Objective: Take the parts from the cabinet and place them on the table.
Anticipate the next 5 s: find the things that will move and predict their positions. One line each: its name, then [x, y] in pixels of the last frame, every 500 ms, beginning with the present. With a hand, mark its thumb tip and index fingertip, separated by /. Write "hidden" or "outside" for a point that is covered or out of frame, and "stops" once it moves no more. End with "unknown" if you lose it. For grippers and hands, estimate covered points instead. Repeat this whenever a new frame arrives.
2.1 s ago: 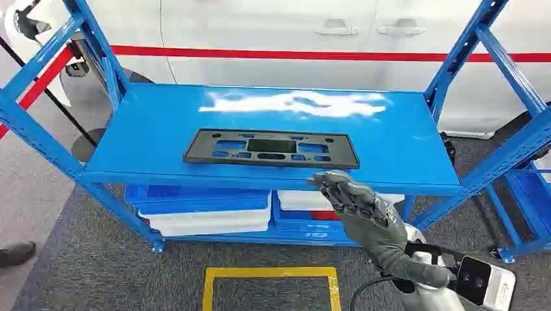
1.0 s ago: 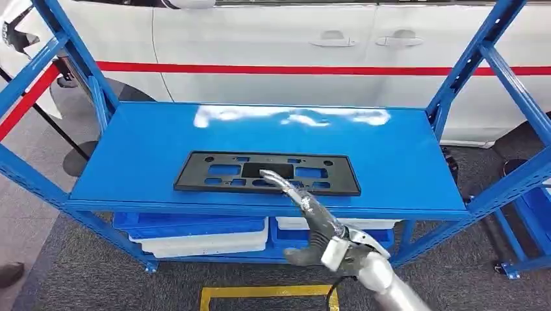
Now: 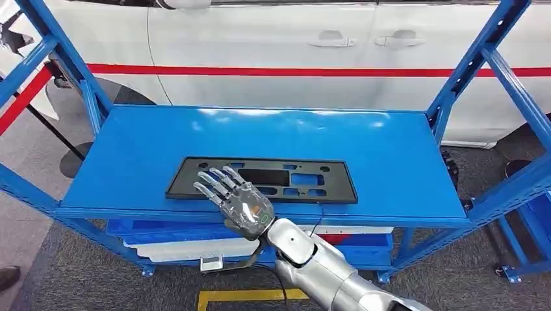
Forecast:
black license plate holder: [263, 180] [250, 183] [261, 183] [263, 172] [270, 170] [249, 146] [258, 118] [366, 137] [353, 139] [349, 139] [337, 155]
right robot hand: [226, 223]/[195, 184] [231, 215]/[200, 177] [240, 201]/[217, 169] [257, 183]/[253, 170] [262, 183]/[260, 170] [258, 174]/[259, 155] [280, 178]/[288, 145] [353, 218]/[366, 176] [336, 225]/[353, 179] [325, 220]/[346, 180] [317, 239]/[340, 194]

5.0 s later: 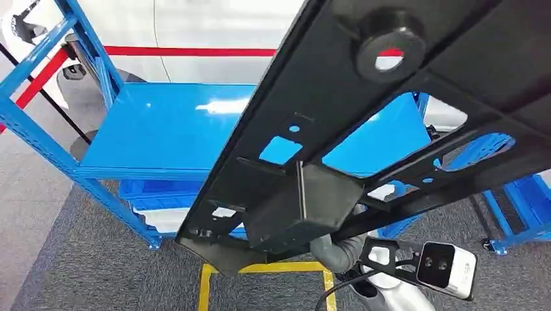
black license plate holder: [337, 155] [337, 162] [346, 174] [360, 184] [363, 182] [359, 171] [353, 156] [353, 162] [353, 163] [383, 210] [403, 228]
right robot hand: [317, 239]/[340, 194] [319, 241]/[343, 198] [327, 249]/[350, 206] [339, 256]/[362, 202] [339, 255]/[362, 197] [336, 243]/[358, 191] [332, 229]/[353, 185] [334, 232]/[353, 189] [334, 234]/[353, 191] [351, 277]/[383, 223] [372, 292]/[405, 241]

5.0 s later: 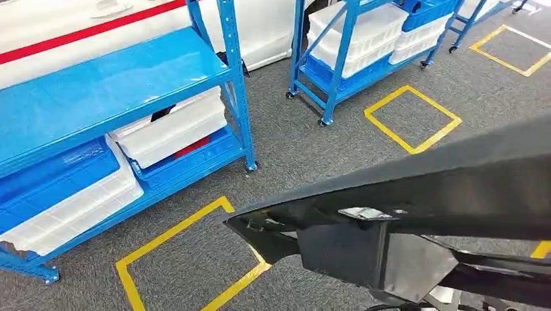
black license plate holder: [403, 228] [379, 211] [318, 203] [326, 195] [338, 189] [331, 212] [349, 214] [350, 210] [351, 205] [345, 203] [334, 206]
right robot hand: [372, 292]/[405, 241] [354, 271]/[380, 220] [305, 255]/[311, 210] [311, 252]/[317, 205] [323, 257]/[330, 203] [320, 279]/[318, 222] [329, 284]/[331, 221] [328, 281]/[331, 217] [326, 279]/[331, 214] [321, 276]/[325, 212] [315, 274]/[315, 214]

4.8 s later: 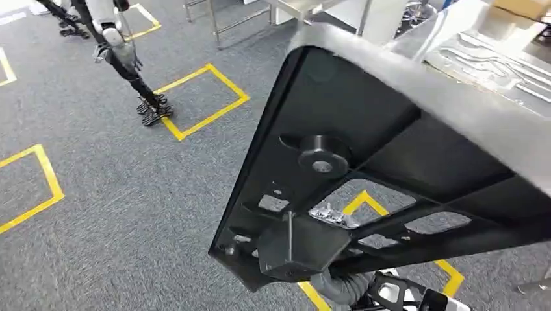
black license plate holder: [336, 204] [331, 208] [340, 194] [343, 194] [343, 194] [339, 168] [332, 165] [333, 166] [333, 167] [329, 171] [328, 171]
right robot hand: [316, 274]/[317, 212] [314, 274]/[312, 217] [320, 264]/[322, 206] [322, 267]/[322, 207] [324, 269]/[320, 208] [321, 246]/[325, 186] [318, 241]/[320, 182] [318, 241]/[319, 182] [317, 242]/[318, 183] [314, 243]/[315, 187] [313, 243]/[315, 187]

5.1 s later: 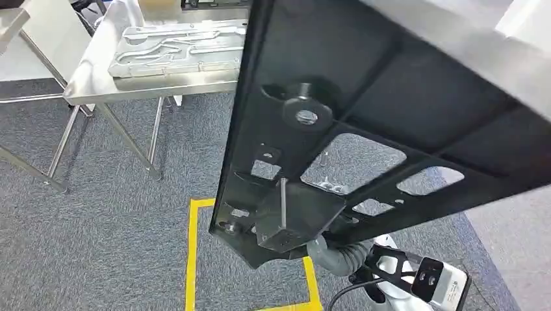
black license plate holder: [330, 168] [331, 167] [343, 163] [344, 168] [341, 169] [341, 173] [368, 176] [386, 179] [398, 183] [405, 182] [410, 179]
right robot hand: [314, 241]/[317, 185] [317, 241]/[319, 183] [323, 239]/[327, 180] [325, 242]/[329, 181] [323, 245]/[325, 184] [322, 247]/[325, 188] [340, 255]/[354, 195] [352, 259]/[371, 199] [360, 262]/[381, 201] [364, 260]/[388, 200] [368, 257]/[393, 198]

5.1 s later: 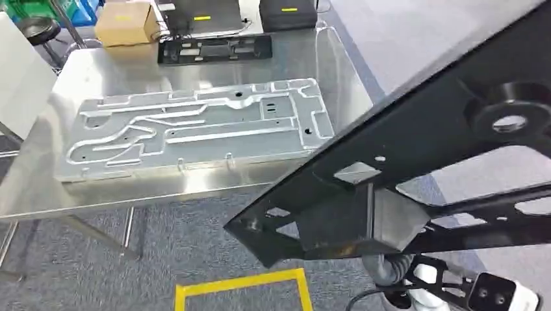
black license plate holder: [412, 179] [353, 137] [241, 62] [259, 118] [271, 153] [271, 156] [272, 158] [275, 160] [283, 161] [290, 147] [294, 137]
right robot hand: [368, 256]/[394, 198] [331, 201]/[351, 165] [282, 110]/[281, 77] [269, 141]/[271, 119] [257, 161]/[259, 139] [246, 163]/[245, 127] [235, 165]/[230, 115] [293, 185]/[303, 131] [452, 231]/[507, 189] outside outside

